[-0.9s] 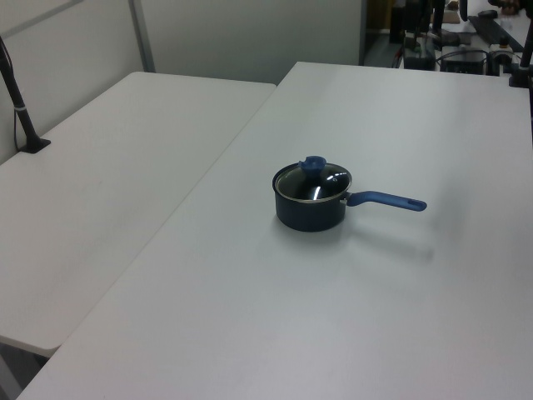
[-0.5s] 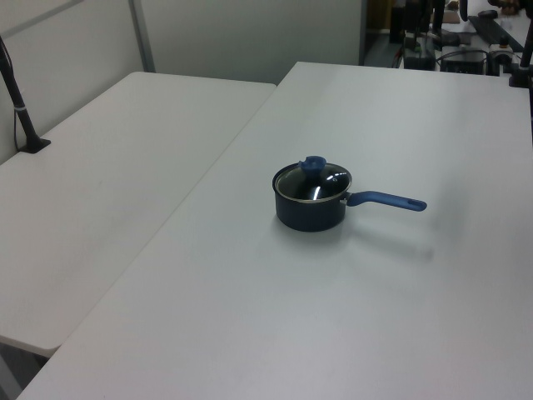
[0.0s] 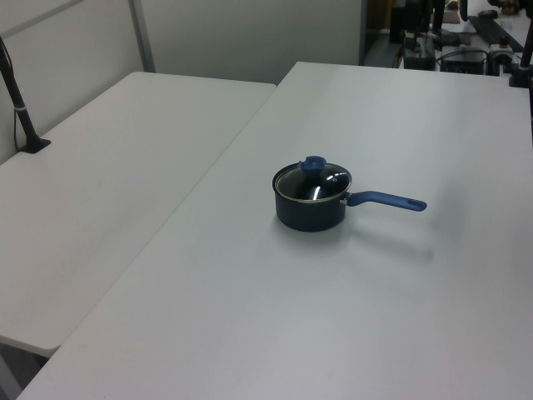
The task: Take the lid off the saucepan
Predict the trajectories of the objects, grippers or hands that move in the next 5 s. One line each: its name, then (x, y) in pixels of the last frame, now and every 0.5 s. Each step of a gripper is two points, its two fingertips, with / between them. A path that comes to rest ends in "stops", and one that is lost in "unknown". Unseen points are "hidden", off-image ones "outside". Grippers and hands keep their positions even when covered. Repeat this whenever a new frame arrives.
glass lid with blue knob: (313, 181) (313, 181) (313, 181) (313, 181) (313, 181) (308, 184) (318, 159) (382, 135) (414, 144) (411, 159) (411, 159)
gripper: (423, 33)/(410, 48) (412, 48)/(399, 64) (351, 117)/(322, 127) (326, 149)/(295, 158) (321, 161)/(291, 172) (314, 168)/(293, 176) (324, 142)/(303, 151) (385, 109)/(371, 121) (416, 128)/(406, 141) (415, 137)/(404, 152) (417, 62)/(398, 78)

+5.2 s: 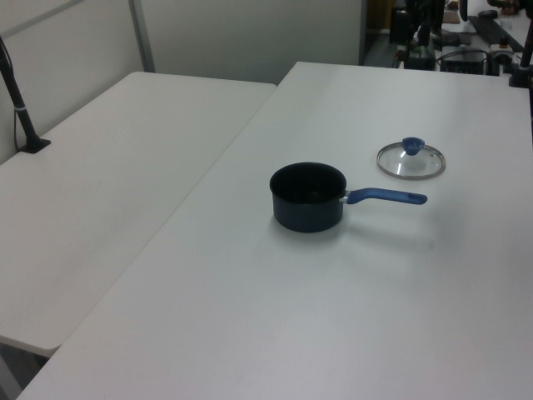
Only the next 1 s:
gripper: (423, 46)/(404, 61) (411, 44)/(396, 58) (405, 30)/(390, 44)

